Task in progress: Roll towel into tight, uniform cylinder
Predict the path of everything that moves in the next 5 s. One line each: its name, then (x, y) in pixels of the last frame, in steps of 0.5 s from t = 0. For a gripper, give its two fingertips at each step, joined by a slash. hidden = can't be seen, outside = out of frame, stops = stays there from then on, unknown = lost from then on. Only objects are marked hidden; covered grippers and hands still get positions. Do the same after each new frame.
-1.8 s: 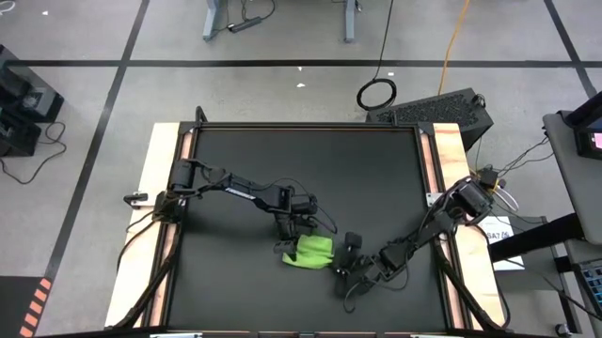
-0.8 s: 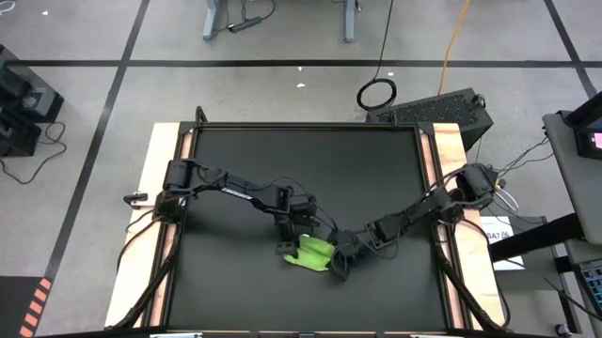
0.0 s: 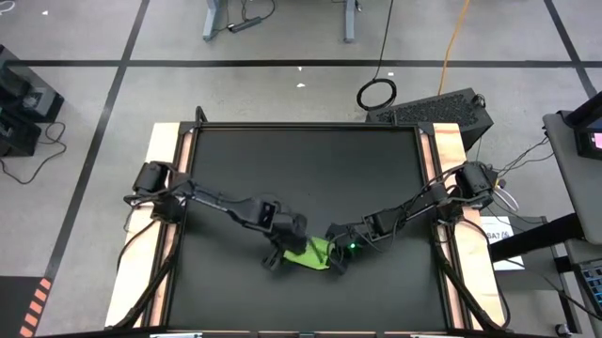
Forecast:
right gripper: (325, 262)/(326, 247) (325, 262)/(326, 247) (325, 262)/(326, 247) (323, 261)/(326, 248) (327, 263)/(329, 251) (328, 265)/(328, 251) (325, 266)/(325, 252) (323, 266)/(323, 255) (320, 267)/(322, 258) stops

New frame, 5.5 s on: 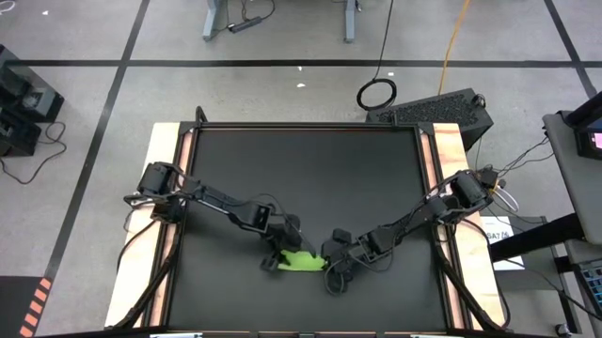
left gripper: (289, 265)/(303, 253) (284, 261)/(296, 248) (265, 227)/(270, 213) (248, 212)/(249, 196) (240, 204)/(239, 189) (242, 202)/(239, 189) (242, 198)/(238, 187) (242, 195)/(237, 183) (242, 192)/(235, 179) (241, 189)/(233, 176) (241, 189)/(233, 175)
right gripper: (321, 268)/(322, 259) (330, 262)/(330, 247) (352, 242)/(351, 226) (369, 227)/(368, 214) (377, 213)/(378, 203) (377, 200)/(379, 190) (376, 188)/(379, 179) (373, 185)/(376, 175) stops

